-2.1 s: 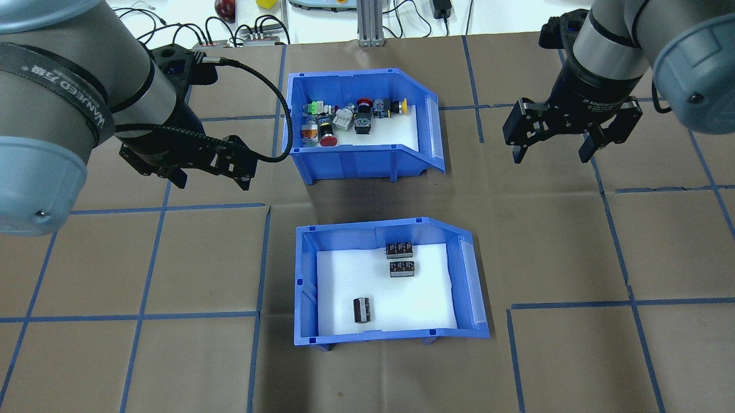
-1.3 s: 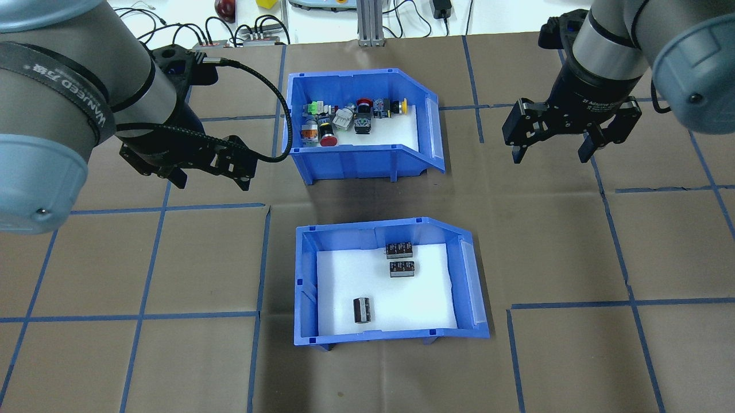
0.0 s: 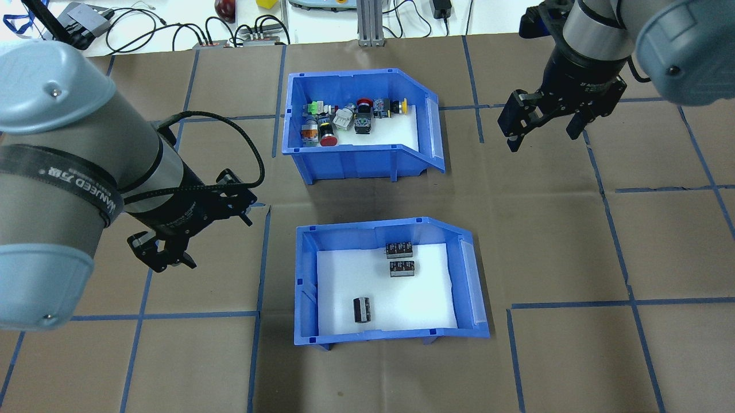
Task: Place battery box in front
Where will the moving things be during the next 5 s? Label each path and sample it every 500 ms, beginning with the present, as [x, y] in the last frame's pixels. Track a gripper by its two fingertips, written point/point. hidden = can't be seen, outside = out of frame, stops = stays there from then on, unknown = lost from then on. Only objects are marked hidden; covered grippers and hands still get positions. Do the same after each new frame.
blue bin with batteries: [388, 281] [388, 281] [388, 281] [388, 281] [388, 281] [388, 281] [380, 280] [372, 278] [368, 278] [354, 266] [317, 234]
blue bin with push buttons: [363, 124] [363, 124] [363, 124] [363, 124] [363, 124] [363, 124] [363, 124] [363, 122] [379, 103] [432, 74] [522, 56]
robot's left gripper: [194, 261]/[245, 223] [256, 333]/[282, 275] [318, 365]/[321, 306] [350, 373]/[347, 316] [370, 349]/[369, 332] [384, 344]/[384, 344] [377, 338]/[377, 338] [367, 336]/[367, 336] [361, 339]/[361, 339] [352, 332]/[352, 332] [308, 290]/[308, 290]
robot's right gripper: [513, 146]/[569, 135] [489, 121]/[532, 99] [426, 109]/[451, 78] [378, 126]/[386, 89] [341, 150]/[345, 113] [341, 168]/[345, 133] [343, 170]/[345, 154] [345, 163]/[345, 160] [351, 138]/[351, 135] [410, 107]/[410, 104] [507, 89]/[507, 86]

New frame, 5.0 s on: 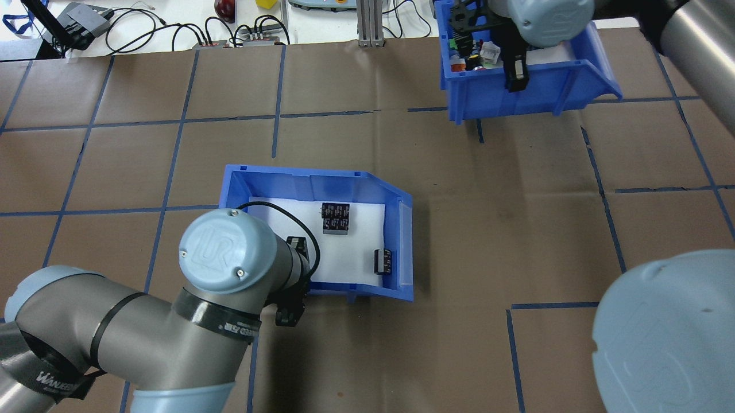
blue bin with batteries: [316, 233] [291, 180] [318, 131] [356, 107] [373, 105] [376, 107] stops
blue bin with push buttons: [525, 55] [580, 76] [596, 98] [603, 109] [603, 111] [602, 120] [598, 142] [587, 167] [560, 191] [533, 207] [491, 229]
robot's left gripper: [306, 288]/[306, 288] [273, 227]/[273, 227] [305, 173]/[305, 173] [350, 143]/[350, 143] [367, 138]/[367, 138] [368, 142]/[368, 140] [370, 152]/[368, 134] [368, 154]/[366, 133] [342, 151]/[348, 111] [259, 153]/[298, 117] [169, 153]/[233, 143]
robot's right gripper: [510, 89]/[509, 86] [574, 106]/[573, 102] [596, 136]/[594, 132] [601, 146]/[600, 143] [601, 147]/[600, 144] [600, 156]/[599, 153] [598, 177]/[597, 174] [589, 212]/[588, 208] [550, 239]/[549, 235] [521, 259]/[521, 254] [471, 286]/[471, 281]

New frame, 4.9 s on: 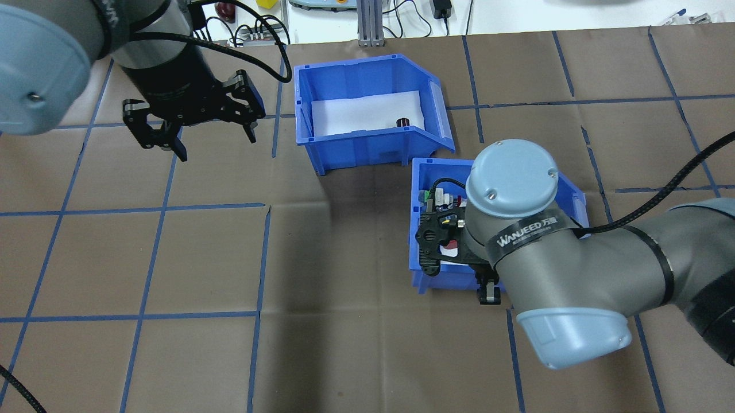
blue bin with push buttons: [501, 224] [460, 244] [430, 255] [427, 259] stops
robot's left gripper: [189, 154]/[251, 137] [133, 177]/[197, 178] [128, 197]/[191, 203] [152, 200]/[213, 209] [168, 203]/[228, 212] [169, 197]/[230, 205] stops
robot's right gripper: [484, 279]/[484, 274] [441, 305]/[441, 300] [410, 311]/[410, 306] [409, 337]/[406, 285] [408, 330]/[406, 277] [430, 299]/[432, 244] [484, 239]/[499, 187] [521, 201]/[559, 162] [520, 182]/[577, 167] [520, 153]/[582, 150] [519, 148]/[583, 148]

